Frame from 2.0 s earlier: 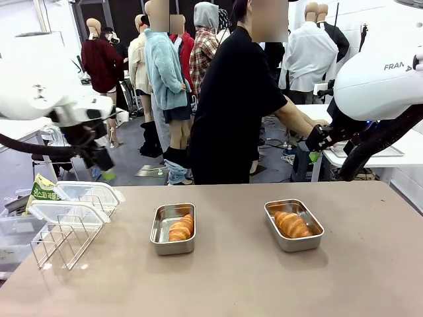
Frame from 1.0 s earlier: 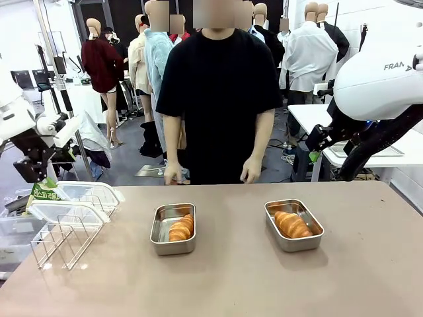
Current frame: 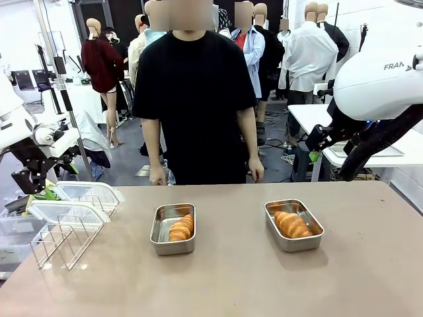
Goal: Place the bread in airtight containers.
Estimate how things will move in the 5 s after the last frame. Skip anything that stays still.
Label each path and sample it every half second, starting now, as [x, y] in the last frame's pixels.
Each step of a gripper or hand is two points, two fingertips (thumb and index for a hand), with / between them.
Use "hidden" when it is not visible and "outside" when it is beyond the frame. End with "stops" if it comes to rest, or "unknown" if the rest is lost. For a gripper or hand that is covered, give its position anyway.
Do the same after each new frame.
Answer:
clear plastic lid: [69, 215] [69, 215] [69, 215] [69, 215] [69, 215] [69, 214] [68, 213] [67, 210] [64, 202] [62, 189] [99, 160]
hand on the left: [164, 184]/[157, 187] [174, 184]/[167, 188] [171, 184]/[165, 188] [171, 184]/[165, 188] [171, 184]/[165, 188] [173, 184]/[166, 188] stops
robot's left gripper: [52, 200]/[74, 177] [53, 200]/[75, 177] [46, 207]/[69, 185] [45, 217]/[67, 196] [51, 221]/[71, 199] [57, 222]/[73, 205] [63, 217]/[70, 210] [66, 213]/[68, 211] [63, 208]/[64, 206] [53, 189]/[54, 188] [89, 162]/[91, 161]

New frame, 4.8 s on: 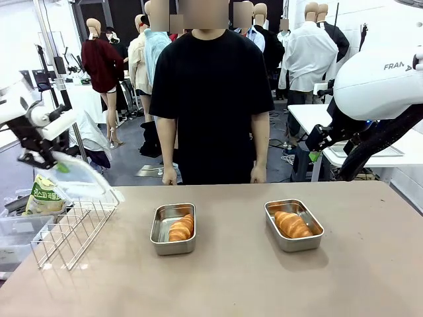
clear plastic lid: [72, 176] [139, 137] [184, 109] [197, 104] stops
hand on the left: [175, 184]/[168, 188] [176, 184]/[168, 188] [176, 184]/[169, 188] [177, 184]/[170, 188] [180, 161]/[171, 165] [184, 123]/[173, 127] [187, 99]/[187, 111] [185, 94]/[189, 108] stops
hand on the right: [252, 182]/[258, 184] [252, 182]/[258, 184] [252, 182]/[258, 184] [252, 182]/[258, 184] [246, 156]/[253, 163] [237, 114]/[244, 128] [222, 110]/[225, 123] [218, 110]/[221, 122] stops
robot's left gripper: [64, 175]/[66, 174] [132, 140]/[133, 138] [175, 99]/[177, 97] [187, 105]/[188, 103] [193, 107]/[194, 105] [191, 107]/[193, 105] [192, 107]/[193, 105] [191, 106]/[192, 104] [191, 106]/[192, 104] [191, 105]/[192, 104] [188, 109]/[196, 97]

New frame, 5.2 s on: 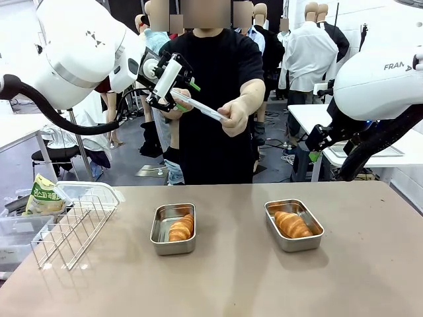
clear plastic lid: [200, 106] [199, 107] [199, 107] [200, 109] [200, 131] [179, 193] [173, 221] stops
hand on the left: [187, 92]/[190, 107] [188, 92]/[190, 108] [188, 92]/[190, 108] [186, 92]/[190, 109] [174, 114]/[179, 130] [159, 189]/[148, 195] [154, 217]/[141, 223] [156, 217]/[145, 225] [162, 210]/[156, 219] [171, 198]/[168, 208] [176, 189]/[173, 197]
hand on the right: [218, 110]/[221, 122] [219, 111]/[222, 123] [219, 110]/[222, 123] [220, 112]/[224, 123] [219, 132]/[225, 143] [200, 192]/[210, 204] [192, 217]/[205, 230] [192, 218]/[203, 230] [184, 222]/[192, 235] [170, 228]/[177, 244] [176, 215]/[185, 233]
robot's left gripper: [186, 110]/[197, 93] [180, 112]/[198, 85] [181, 112]/[198, 85] [180, 112]/[198, 85] [181, 112]/[198, 85] [181, 112]/[198, 85] [135, 111]/[153, 84] [72, 138]/[98, 118] [55, 162]/[81, 147] stops

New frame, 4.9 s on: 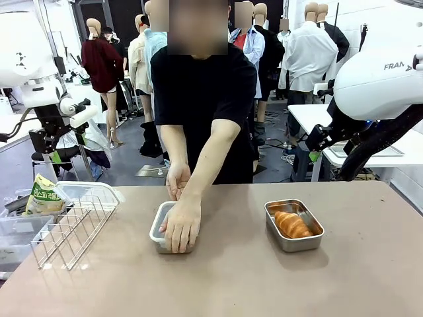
clear plastic lid: [89, 195] [89, 195] [89, 195] [89, 195] [89, 195] [89, 195] [89, 195] [89, 195] [89, 195] [87, 193] [84, 184]
hand on the left: [176, 192]/[174, 201] [176, 178]/[167, 184] [169, 183]/[163, 186] [174, 183]/[167, 187] [178, 183]/[171, 186] stops
hand on the right: [160, 231]/[169, 250] [238, 153]/[251, 166] [252, 177]/[257, 179] [252, 181]/[259, 183] [260, 180]/[266, 183] stops
robot's left gripper: [58, 163]/[82, 147] [58, 163]/[82, 147] [58, 163]/[82, 147] [58, 163]/[82, 147] [60, 170]/[84, 155] [65, 187]/[84, 171] [70, 198]/[86, 181] [75, 202]/[89, 185] [80, 199]/[91, 186] [84, 196]/[87, 192] [85, 193]/[86, 192]

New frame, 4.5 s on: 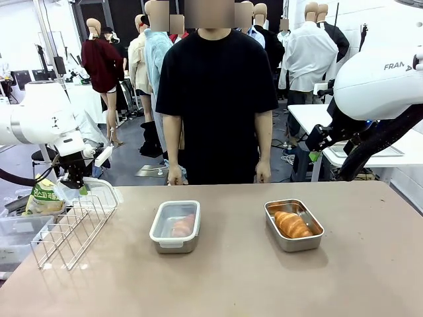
clear plastic lid: [87, 193] [84, 184] [80, 175] [74, 166] [95, 155] [130, 134] [170, 114] [176, 127] [180, 130] stops
hand on the left: [180, 184]/[173, 187] [180, 184]/[173, 187] [180, 184]/[173, 187] [180, 184]/[172, 187] [180, 184]/[173, 187] [180, 184]/[173, 187] [180, 184]/[173, 187] [180, 184]/[173, 187] [180, 184]/[173, 187] [185, 177]/[179, 182] [168, 145]/[173, 155]
hand on the right: [258, 181]/[264, 184] [259, 181]/[265, 184] [259, 181]/[266, 184] [260, 181]/[266, 184] [260, 181]/[266, 184] [260, 181]/[267, 184] [260, 181]/[267, 184] [260, 181]/[267, 184] [260, 181]/[266, 184] [256, 179]/[262, 182] [222, 149]/[226, 162]
robot's left gripper: [84, 196]/[87, 192] [85, 193]/[86, 192] [82, 183]/[83, 182] [70, 168]/[71, 166] [81, 159]/[82, 158] [122, 132]/[124, 131] [160, 113]/[161, 111] [168, 125]/[169, 123] [171, 128]/[173, 126] stops

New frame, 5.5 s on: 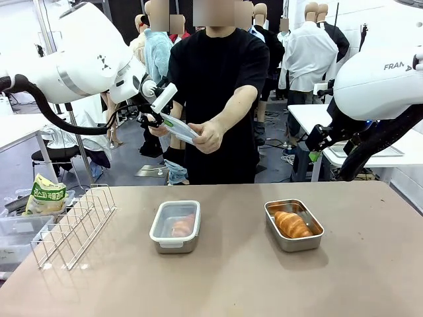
clear plastic lid: [180, 129] [180, 129] [179, 127] [179, 127] [179, 127] [179, 127] [179, 127] [179, 126] [179, 126] [180, 126] [220, 137]
hand on the left: [151, 117]/[167, 131] [150, 116]/[167, 131] [149, 116]/[167, 129] [149, 116]/[167, 129] [150, 116]/[167, 129] [154, 115]/[168, 130] [157, 114]/[169, 130] [160, 114]/[169, 130] [160, 114]/[169, 130] [161, 114]/[171, 130] [202, 130]/[204, 145]
hand on the right: [188, 125]/[194, 141] [188, 123]/[194, 140] [188, 123]/[194, 139] [187, 123]/[194, 139] [188, 123]/[194, 139] [189, 123]/[195, 139] [191, 124]/[196, 140] [192, 124]/[198, 140] [192, 124]/[198, 140] [194, 124]/[199, 140] [236, 130]/[242, 151]
robot's left gripper: [171, 127]/[172, 126] [171, 127]/[172, 125] [171, 126]/[172, 124] [171, 126]/[172, 125] [171, 126]/[172, 124] [170, 128]/[175, 122] [164, 129]/[177, 113] [160, 130]/[178, 108] stops

